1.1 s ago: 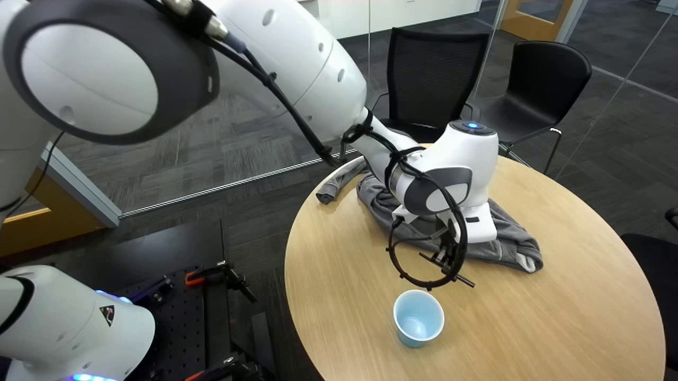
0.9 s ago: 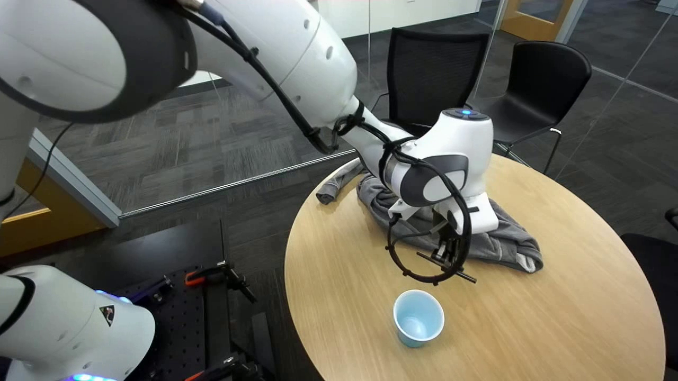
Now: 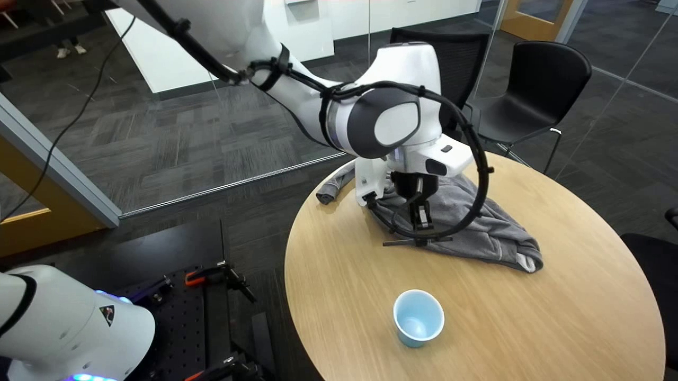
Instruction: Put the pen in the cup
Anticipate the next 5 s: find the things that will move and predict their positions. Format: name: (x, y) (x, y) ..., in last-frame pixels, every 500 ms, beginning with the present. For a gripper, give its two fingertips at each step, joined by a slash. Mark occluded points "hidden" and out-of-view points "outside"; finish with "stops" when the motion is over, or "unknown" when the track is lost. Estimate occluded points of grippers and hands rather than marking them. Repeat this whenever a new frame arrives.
black pen: (417, 241) (393, 240) (386, 244) (388, 252) (390, 265) (404, 280) (419, 296) (428, 311) (428, 323) stops
gripper: (423, 244)/(421, 240) (398, 241)/(396, 238) (391, 244)/(389, 241) (393, 255)/(393, 251) (388, 264)/(391, 261) (411, 275)/(414, 273) (428, 294)/(431, 291) (426, 314)/(430, 312) (425, 324)/(430, 322) (425, 326)/(431, 324) (424, 318)/(429, 317)

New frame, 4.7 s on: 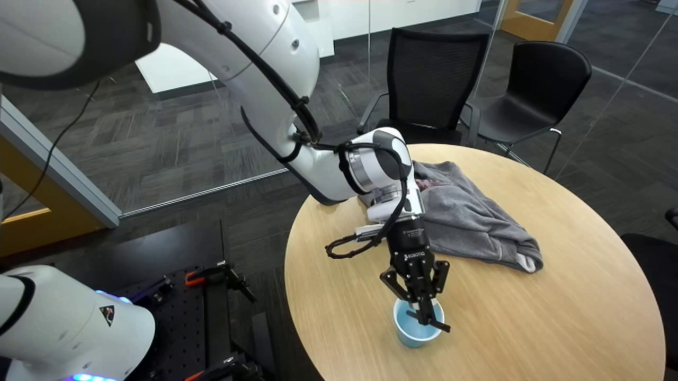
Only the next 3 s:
gripper: (425, 322)/(430, 321) (422, 319)/(428, 317) (410, 320)/(436, 313) (403, 314)/(445, 303) (402, 306)/(451, 295) (396, 295)/(450, 281) (394, 295)/(449, 282)

